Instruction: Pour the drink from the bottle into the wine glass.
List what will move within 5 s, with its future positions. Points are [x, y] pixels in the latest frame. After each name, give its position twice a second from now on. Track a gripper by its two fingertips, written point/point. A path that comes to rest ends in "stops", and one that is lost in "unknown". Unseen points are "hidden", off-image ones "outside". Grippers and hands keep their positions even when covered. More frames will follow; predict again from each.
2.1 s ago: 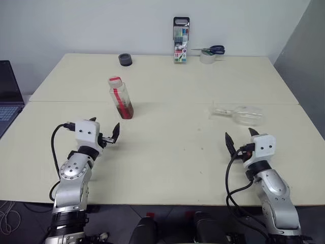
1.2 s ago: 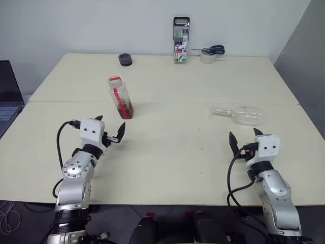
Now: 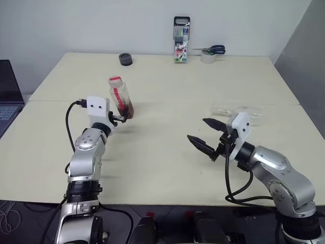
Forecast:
clear bottle with red drink: [121, 99] [121, 99] [121, 99] [121, 99] [121, 99] [120, 100] [149, 111] [179, 121] [184, 125] [183, 126] [182, 127]
white bottle cap with red stripe: [115, 81] [115, 81] [115, 81] [116, 81] [116, 81] [115, 82] [146, 93] [178, 104] [184, 108] [183, 110] [183, 111]
left gripper: [104, 102]/[127, 105] [108, 96]/[131, 99] [110, 88]/[133, 91] [111, 87]/[131, 90] [112, 87]/[129, 88] [111, 87]/[126, 88] [148, 100]/[158, 104] [186, 112]/[190, 119] [193, 116]/[196, 124] [192, 117]/[195, 125] [191, 117]/[194, 126]
right gripper: [187, 135]/[203, 119] [184, 134]/[200, 117] [182, 130]/[198, 112] [182, 129]/[198, 112] [183, 129]/[198, 112] [182, 129]/[198, 111] [177, 120]/[194, 103] [172, 111]/[190, 94] [172, 109]/[188, 95] [175, 110]/[184, 100] [178, 110]/[180, 105]

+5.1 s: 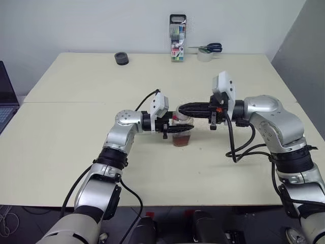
clear bottle with red drink: [182, 127] [182, 125] [182, 124] [182, 123] [182, 123] [183, 122] [184, 121] stops
white bottle cap with red stripe: [183, 112] [183, 110] [184, 108] [185, 106] [184, 107] [185, 106] [186, 104] [187, 102] [188, 104] [188, 105] [188, 102]
left gripper: [191, 117]/[194, 127] [190, 116]/[194, 124] [190, 114]/[194, 122] [190, 113]/[194, 121] [191, 114]/[194, 122] [192, 113]/[195, 122] [193, 111]/[197, 120] [194, 109]/[198, 117] [195, 112]/[198, 120] [195, 112]/[198, 121] [195, 109]/[199, 118]
right gripper: [178, 110]/[180, 106] [177, 107]/[183, 99] [175, 105]/[185, 97] [173, 104]/[186, 96] [175, 109]/[179, 98] [175, 108]/[181, 96] [174, 101]/[189, 91] [174, 94]/[196, 86] [175, 101]/[186, 92] [177, 108]/[186, 96] [180, 108]/[199, 95]

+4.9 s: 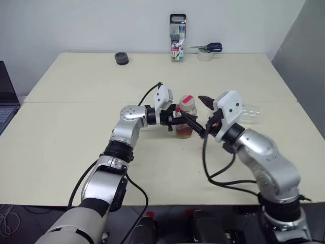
right gripper: [180, 111]/[198, 97] [181, 99]/[202, 91] [181, 97]/[194, 93] [180, 105]/[186, 95] [179, 104]/[191, 90] [179, 102]/[197, 85] [178, 102]/[196, 85] [177, 103]/[194, 86] [177, 103]/[195, 86] [180, 103]/[198, 87] [181, 104]/[199, 88]

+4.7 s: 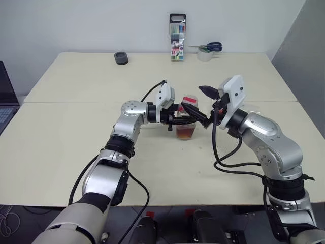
clear bottle with red drink: [187, 119] [187, 119] [187, 119] [187, 119] [187, 120] [181, 117] [167, 107] [156, 98] [126, 100] [96, 101] [95, 102]
white bottle cap with red stripe: [190, 102] [190, 102] [190, 102] [190, 102] [192, 98] [211, 111] [237, 141] [236, 150] hidden hidden hidden
left gripper: [196, 110]/[199, 119] [196, 110]/[199, 119] [196, 110]/[199, 119] [196, 110]/[199, 119] [195, 111]/[199, 120] [188, 107]/[192, 116] [174, 97]/[179, 105] [161, 87]/[169, 95] [125, 87]/[136, 92] [89, 87]/[103, 89] [88, 94]/[106, 96]
right gripper: [181, 103]/[199, 87] [182, 104]/[199, 89] [183, 106]/[200, 91] [182, 106]/[195, 93] [184, 101]/[194, 89] [204, 113]/[214, 104] [231, 143]/[245, 137] [230, 158]/[248, 147] [191, 142]/[207, 126] [153, 125]/[166, 105] [151, 126]/[163, 106]

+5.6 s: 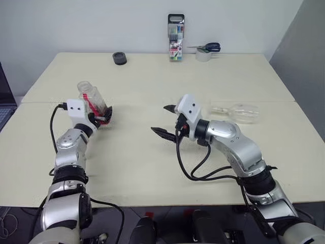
clear wine glass: [236, 113] [237, 113] [237, 114] [237, 113] [234, 112] [232, 111] [217, 104] [198, 104] [159, 108] stops
left gripper: [88, 103]/[112, 106] [108, 110]/[129, 117] [131, 117]/[148, 129] [147, 116]/[160, 132] [153, 119]/[163, 138] [159, 122]/[165, 144] [155, 129]/[162, 149] [149, 127]/[158, 146] [126, 122]/[141, 137] [130, 113]/[147, 128] [130, 109]/[147, 124]
right gripper: [151, 128]/[163, 107] [168, 126]/[177, 114] [188, 121]/[193, 120] [207, 112]/[209, 117] [211, 108]/[213, 113] [216, 105]/[218, 110] [207, 111]/[212, 111] [192, 114]/[197, 113] [155, 119]/[161, 115] [152, 123]/[165, 113] [157, 126]/[171, 113]

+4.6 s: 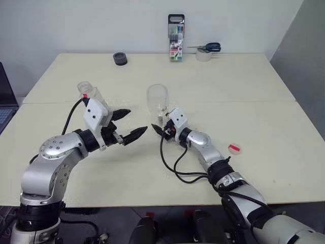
left gripper: [131, 111]/[148, 127] [129, 108]/[147, 123] [113, 125]/[134, 135] [97, 132]/[119, 137] [91, 121]/[113, 125] [93, 121]/[115, 124] [94, 120]/[116, 123] [92, 117]/[114, 120] [89, 116]/[112, 119] [87, 116]/[109, 119] [86, 115]/[109, 117]
right gripper: [151, 124]/[166, 113] [159, 127]/[172, 113] [173, 145]/[184, 128] [170, 147]/[181, 127] [165, 153]/[175, 130] [165, 152]/[175, 130] [165, 152]/[175, 129] [163, 151]/[174, 128] [163, 151]/[173, 128] [161, 153]/[171, 129] [159, 154]/[168, 130]

